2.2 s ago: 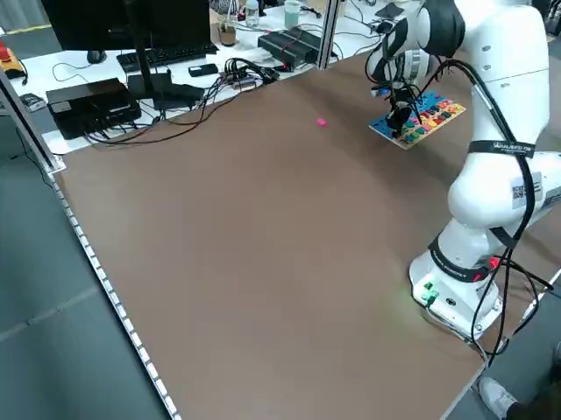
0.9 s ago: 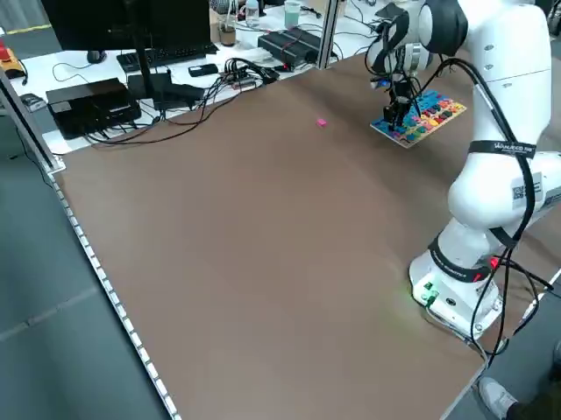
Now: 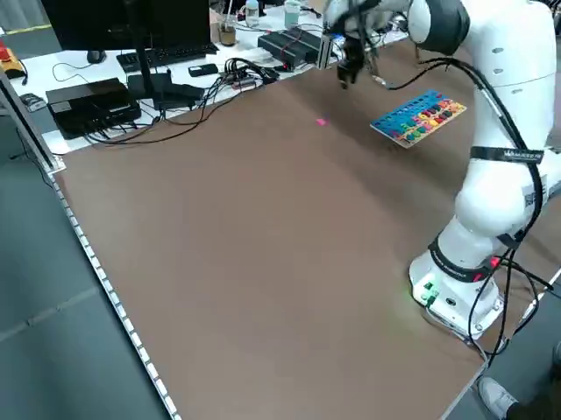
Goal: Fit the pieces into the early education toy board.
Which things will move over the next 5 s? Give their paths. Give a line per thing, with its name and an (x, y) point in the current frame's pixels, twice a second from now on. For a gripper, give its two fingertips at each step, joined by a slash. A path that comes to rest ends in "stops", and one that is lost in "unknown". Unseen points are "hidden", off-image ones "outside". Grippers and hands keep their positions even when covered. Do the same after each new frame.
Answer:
small pink puzzle piece: (322, 122) (322, 122) (322, 122) (322, 122) (322, 122) (322, 122) (324, 121) (333, 114) (341, 108) (369, 113) (411, 126)
black robot gripper: (345, 88)/(354, 83) (335, 101)/(345, 96) (325, 113)/(335, 109) (317, 123)/(328, 120) (317, 123)/(329, 120) (318, 125)/(328, 121) (321, 126)/(329, 121) (329, 119)/(337, 114) (338, 112)/(345, 108) (366, 117)/(373, 113) (408, 129)/(415, 125)

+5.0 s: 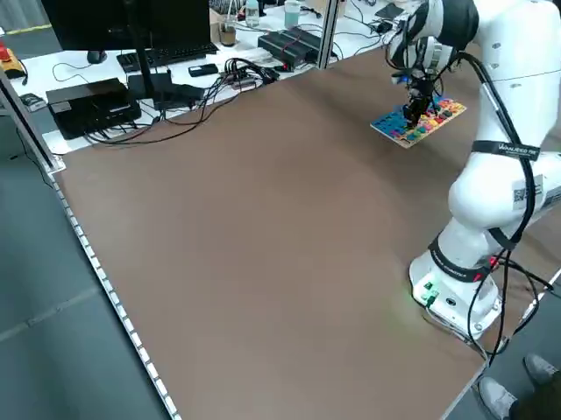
small pink puzzle piece: (411, 126) (410, 130) (410, 135) (409, 137) stops
black robot gripper: (408, 129)/(415, 125) (408, 133)/(414, 129) (407, 137)/(414, 133) (407, 140)/(413, 136) stops

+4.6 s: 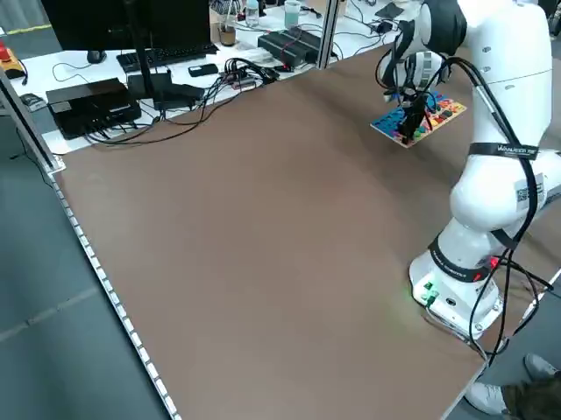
black robot gripper: (404, 144)/(411, 138) (404, 143)/(411, 138) (403, 142)/(410, 137) (402, 142)/(409, 136) (402, 142)/(409, 136) (401, 142)/(409, 136) (400, 134)/(408, 129) (385, 111)/(394, 106) (349, 64)/(359, 60) (321, 27)/(331, 23) outside

